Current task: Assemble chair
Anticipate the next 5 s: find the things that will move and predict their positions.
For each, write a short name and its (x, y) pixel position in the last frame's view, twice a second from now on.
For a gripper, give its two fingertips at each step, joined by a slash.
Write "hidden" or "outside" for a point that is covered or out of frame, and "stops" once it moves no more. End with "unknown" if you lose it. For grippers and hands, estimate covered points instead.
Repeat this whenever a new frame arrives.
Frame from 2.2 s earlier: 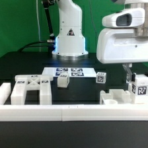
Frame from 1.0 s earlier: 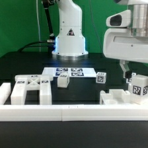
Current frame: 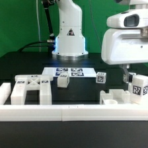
gripper: (131, 81)/outside (131, 83)/outside (137, 82)/(147, 80) (135, 81)/(147, 82) (136, 81)/(147, 83) (135, 80)/outside (129, 80)/outside (128, 81)/outside (130, 83)/outside (135, 82)/(147, 81) (134, 81)/(147, 82)

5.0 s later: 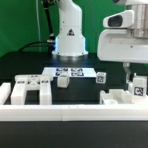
gripper: (134, 81)/(147, 82) (135, 81)/(147, 83) (135, 79)/outside (130, 79)/outside (131, 81)/outside (130, 83)/outside (136, 82)/outside (135, 82)/(147, 82) (131, 82)/(144, 83) (121, 71)/outside (115, 67)/(143, 68)

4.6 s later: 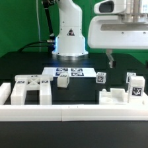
gripper: (118, 68)/(146, 69) (115, 67)/(143, 68) (88, 61)/(114, 62) (77, 63)/(103, 64) (55, 65)/(78, 66) (52, 66)/(75, 67) (51, 66)/(73, 67) (53, 66)/(74, 67) (52, 69)/(73, 70) (52, 73)/(73, 75) (52, 75)/(73, 76)

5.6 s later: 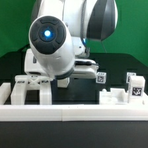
white chair leg: (63, 80) (64, 80) (65, 80) (67, 72) (67, 66) (73, 61) (77, 62) (83, 64) (91, 62) (98, 66) (103, 69)
gripper: (53, 77)/(74, 78) (57, 78)/(74, 79) (61, 79)/(70, 79) (61, 72)/(71, 73) (62, 64)/(72, 64) (67, 57)/(77, 58) (71, 56)/(82, 56) (80, 53)/(91, 53) (84, 51)/(97, 51) (94, 54)/(106, 54) (95, 56)/(108, 56)

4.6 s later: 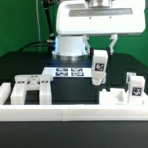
white chair leg: (99, 67) (104, 70) (109, 74) (110, 78) (110, 83) (110, 87) (110, 88) stops
gripper: (94, 54)/(106, 54) (98, 58)/(111, 58) (103, 61)/(116, 61) (105, 66)/(117, 65) (104, 70)/(117, 70) (105, 75)/(117, 74) (105, 76)/(117, 76) (99, 76)/(122, 76) (92, 69)/(119, 69) (92, 69)/(119, 69) (94, 72)/(121, 71)

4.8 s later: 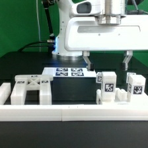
white chair leg: (136, 90) (136, 90) (136, 90) (136, 90) (137, 90) (139, 90) stops
gripper: (93, 71)/(120, 70) (94, 74)/(121, 73) (94, 77)/(122, 76) (102, 77)/(114, 77) (104, 77)/(116, 78) (107, 77)/(117, 79) (107, 76)/(120, 80) (100, 77)/(127, 80) (96, 79)/(124, 78) (98, 80)/(122, 77) (104, 79)/(116, 78)

